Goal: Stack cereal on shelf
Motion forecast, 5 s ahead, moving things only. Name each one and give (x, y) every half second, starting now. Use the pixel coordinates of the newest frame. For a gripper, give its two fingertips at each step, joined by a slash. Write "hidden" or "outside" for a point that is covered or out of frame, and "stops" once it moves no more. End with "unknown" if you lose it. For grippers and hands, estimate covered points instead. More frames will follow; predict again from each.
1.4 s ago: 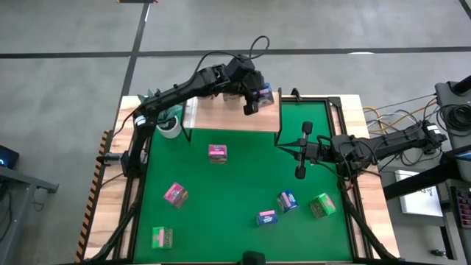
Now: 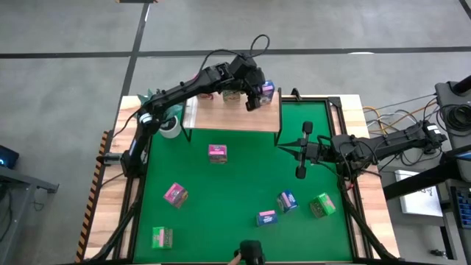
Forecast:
robot's left gripper: (261, 82)/(263, 92) (260, 91)/(262, 101) (258, 99)/(258, 102) (258, 97)/(258, 99) (268, 97)/(269, 99) (271, 93)/(272, 95) (270, 91)/(271, 93) (255, 103)/(255, 105) (233, 95)/(233, 97) (224, 86)/(224, 88) (234, 86)/(235, 88)

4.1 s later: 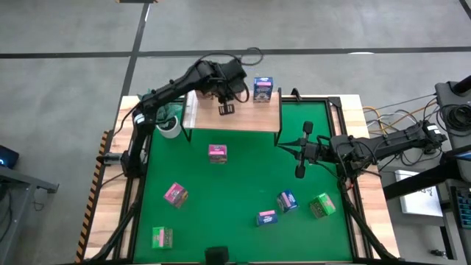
robot's left gripper: (229, 92)/(229, 94) (225, 88)/(226, 90) (235, 85)/(235, 87) (237, 92)/(237, 94) (236, 131)/(236, 134) (228, 170)/(227, 172) (193, 183)/(194, 185) (171, 189)/(177, 193) stops

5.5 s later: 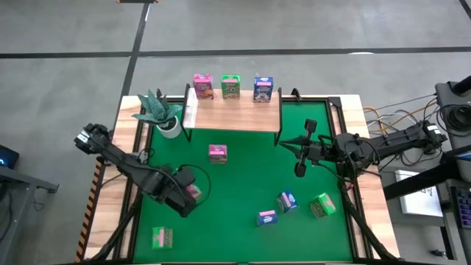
pink cereal box: (190, 193) (216, 163) (214, 112) (210, 106) (207, 102) (206, 102) (206, 102) (205, 102) (202, 101) (202, 101) hidden
robot's left gripper: (184, 187)/(188, 194) (207, 156)/(208, 164) (206, 106)/(208, 114) (201, 94)/(202, 101) (203, 94)/(204, 101) (204, 90)/(206, 100) (210, 80)/(213, 91) (217, 83)/(220, 89) (214, 89)/(216, 93) (215, 93)/(217, 97) (227, 125)/(228, 130)

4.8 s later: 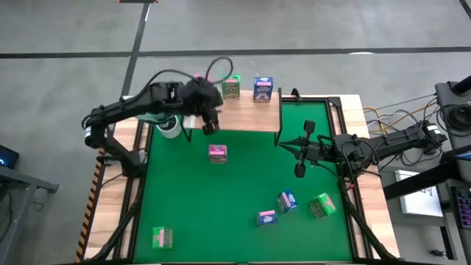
blue cereal box: (287, 201) (287, 201) hidden hidden hidden hidden hidden hidden hidden hidden (251, 128)
robot's left gripper: (220, 106)/(221, 110) (228, 156)/(227, 161) (211, 155)/(211, 161) (198, 138)/(200, 143) stops
robot's right gripper: (278, 144)/(278, 143) (278, 145)/(278, 145) (268, 157)/(268, 156) (284, 175)/(284, 175) (292, 198)/(293, 197) (286, 207)/(297, 197) (285, 206)/(294, 195) (286, 204)/(292, 197) (285, 198)/(291, 192) (278, 170)/(282, 165) (258, 128)/(261, 123)

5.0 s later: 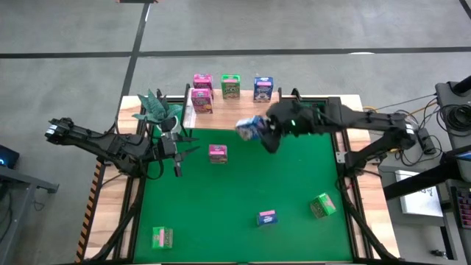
blue cereal box: (251, 128) (258, 105) (255, 104) (252, 102) (250, 101) (251, 103) (252, 104) (252, 105) (256, 104) stops
robot's right gripper: (258, 128)/(261, 123) (259, 111)/(262, 105) (251, 109)/(254, 102) (251, 106)/(256, 95) (243, 98)/(246, 92) (253, 99)/(253, 99) (248, 94)/(248, 94) (238, 97)/(238, 97) (242, 96)/(242, 96) (242, 90)/(242, 90) (251, 92)/(251, 92)

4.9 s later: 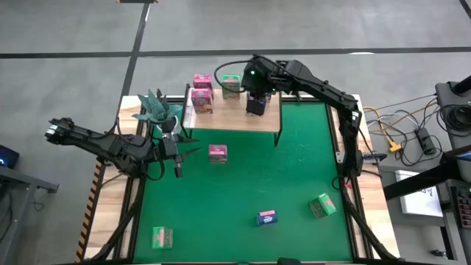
robot's right gripper: (251, 92)/(251, 92) (253, 93)/(253, 93) (256, 93)/(256, 93) (258, 92)/(258, 92) (257, 93)/(257, 93) (256, 93)/(256, 93) (254, 105)/(254, 105) (251, 158)/(251, 158) (261, 200)/(261, 200) (266, 210)/(267, 203) (269, 225)/(269, 209)

